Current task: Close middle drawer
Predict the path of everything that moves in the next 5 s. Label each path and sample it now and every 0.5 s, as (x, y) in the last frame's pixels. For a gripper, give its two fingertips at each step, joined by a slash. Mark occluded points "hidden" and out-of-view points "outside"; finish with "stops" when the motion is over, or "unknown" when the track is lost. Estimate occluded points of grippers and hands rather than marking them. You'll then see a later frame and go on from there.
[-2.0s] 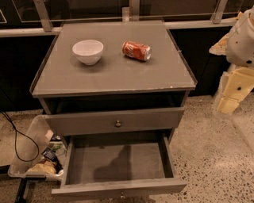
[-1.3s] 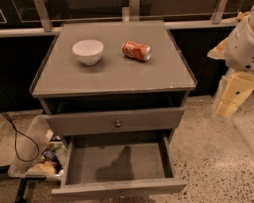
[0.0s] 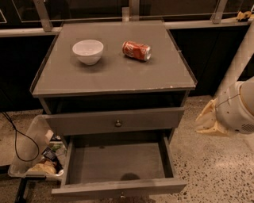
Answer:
robot gripper: (196, 121)/(196, 130) (192, 132)/(192, 141) (189, 143)/(189, 152) (187, 142)/(185, 152) (185, 143)/(184, 152) (177, 153)/(176, 160) (167, 167)/(166, 172) (162, 172)/(162, 176) (151, 185)/(151, 191) (146, 189)/(146, 194) (144, 186)/(144, 192)

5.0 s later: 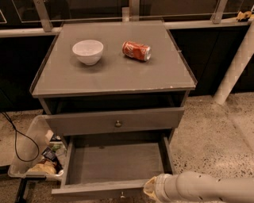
gray wooden drawer with metal knob: (119, 167) (119, 167) (119, 167) (119, 167) (119, 167) (119, 167) (119, 167) (119, 163) (118, 157) (118, 151) (118, 146)
robot gripper: (144, 186)/(144, 192) (145, 184)/(145, 189) (149, 192)/(149, 197) (149, 191)/(149, 196) (150, 191)/(149, 196) (150, 191)/(150, 196) (149, 191)/(149, 196) (150, 183)/(148, 201) (149, 172)/(148, 187) (147, 158)/(146, 163) (151, 146)/(150, 148)

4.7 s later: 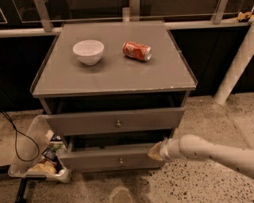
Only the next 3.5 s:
gray wooden drawer with metal knob: (118, 149) (118, 144) stops
robot gripper: (148, 152)/(148, 155) (152, 143)/(151, 145) (152, 143)/(151, 145) (152, 147)/(151, 150) (151, 151)/(150, 155) (151, 151)/(150, 155) (152, 148)/(149, 158) (155, 141)/(149, 166)

